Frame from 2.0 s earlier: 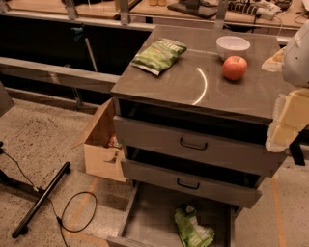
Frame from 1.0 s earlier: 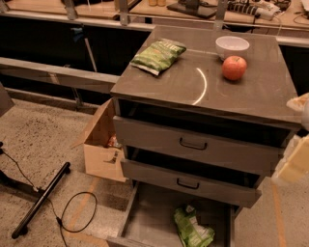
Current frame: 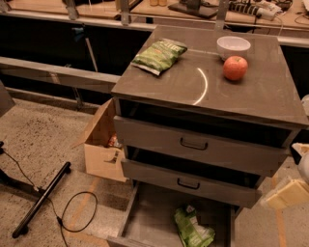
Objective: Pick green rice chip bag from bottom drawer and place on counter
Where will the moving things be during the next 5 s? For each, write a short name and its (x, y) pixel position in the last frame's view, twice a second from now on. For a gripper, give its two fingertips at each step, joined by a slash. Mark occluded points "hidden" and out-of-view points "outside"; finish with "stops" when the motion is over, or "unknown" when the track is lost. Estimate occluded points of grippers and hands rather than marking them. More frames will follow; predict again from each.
robot gripper: (294, 146)/(263, 204) (291, 152)/(261, 209) (284, 175)/(254, 229) (276, 190)/(243, 236) (268, 204)/(231, 242) (261, 214)/(222, 245) (258, 213)/(218, 245) (252, 213)/(212, 240) (247, 215)/(208, 239) (241, 217)/(204, 240) (236, 220)/(200, 241)

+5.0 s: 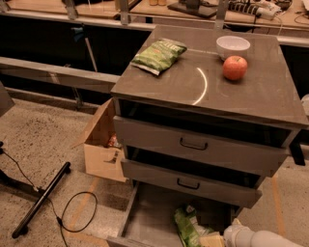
robot gripper: (236, 220)/(200, 241) (230, 217)/(195, 236) (224, 216)/(188, 233) (217, 215)/(184, 232) (213, 213)/(181, 231) (212, 215)/(181, 234) (208, 217)/(182, 235) (198, 224)/(186, 233) (194, 226)/(187, 232) (195, 224)/(190, 230) (198, 221)/(195, 227)

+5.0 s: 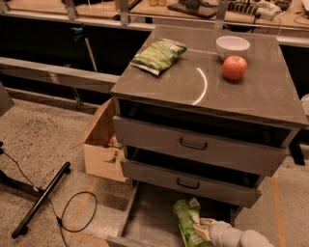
green rice chip bag: (192, 225) (194, 220) (198, 217) (202, 216) (202, 215) (200, 214) (198, 206) (202, 188) (206, 174) (209, 162) (212, 149)
robot gripper: (198, 221)/(195, 227) (202, 216)/(198, 222) (207, 211)/(203, 219) (214, 211)/(210, 219) (215, 209)/(212, 218) (213, 207)/(211, 216) (212, 197)/(210, 206) (218, 180)/(215, 189) (222, 166)/(220, 175) (225, 153)/(223, 162) (229, 139)/(226, 149)

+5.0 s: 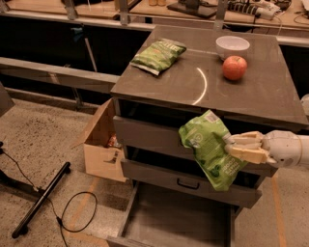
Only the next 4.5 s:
green rice chip bag: (212, 149) (223, 141) (230, 121) (233, 101) (232, 85) (230, 82) (227, 82) (226, 84) stops
robot gripper: (229, 139)/(226, 149) (239, 129)/(237, 139) (246, 108)/(243, 117) (248, 86)/(245, 95) (244, 70)/(241, 78) (239, 65)/(236, 73) (236, 64)/(233, 72) (242, 58)/(236, 79) (271, 50)/(257, 86) (293, 45)/(272, 89)

